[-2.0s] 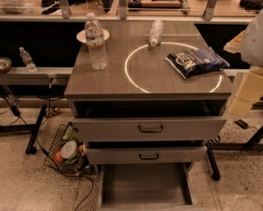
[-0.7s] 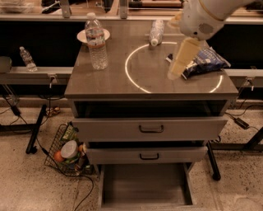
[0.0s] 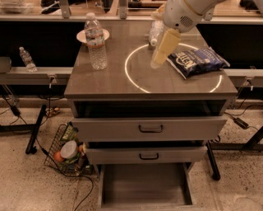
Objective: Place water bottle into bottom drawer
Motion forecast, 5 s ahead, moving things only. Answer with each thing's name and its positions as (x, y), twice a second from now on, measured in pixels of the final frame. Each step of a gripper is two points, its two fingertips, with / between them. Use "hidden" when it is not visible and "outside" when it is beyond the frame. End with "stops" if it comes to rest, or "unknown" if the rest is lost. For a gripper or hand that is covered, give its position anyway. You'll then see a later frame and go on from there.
clear water bottle: (96, 43) (96, 43) (96, 43) (96, 43) (96, 43) (94, 43) (94, 38) (101, 40) (114, 53) (128, 80) (136, 104)
robot gripper: (155, 66)/(152, 16) (141, 66)/(143, 19) (120, 66)/(124, 23) (106, 62)/(111, 25) (92, 61)/(96, 32) (86, 54)/(91, 33) (85, 47)/(91, 30) (92, 50)/(98, 31) (105, 64)/(111, 44) (119, 90)/(125, 69) (127, 113)/(133, 91)

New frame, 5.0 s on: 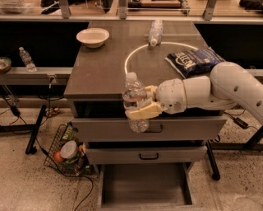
clear water bottle: (136, 104) (145, 124) (154, 142) (159, 154) (153, 159) (144, 171) (140, 179) (139, 180) (137, 180) (135, 180) (133, 180)
robot gripper: (127, 113)/(133, 91) (137, 134)/(143, 111) (147, 151)/(152, 129) (151, 163)/(156, 143) (147, 168)/(151, 148) (137, 178)/(142, 160) (134, 185)/(139, 169) (132, 186)/(138, 171) (130, 185)/(137, 172) (128, 185)/(136, 173) (127, 184)/(134, 173)

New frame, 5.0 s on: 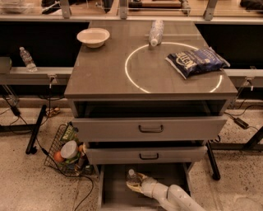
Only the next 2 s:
clear water bottle: (133, 180) (134, 180) (134, 180) (131, 175) (131, 170)
robot gripper: (127, 184)/(134, 173) (128, 185)/(136, 173) (127, 189)/(139, 172) (133, 204)/(150, 173) (144, 209)/(162, 177)

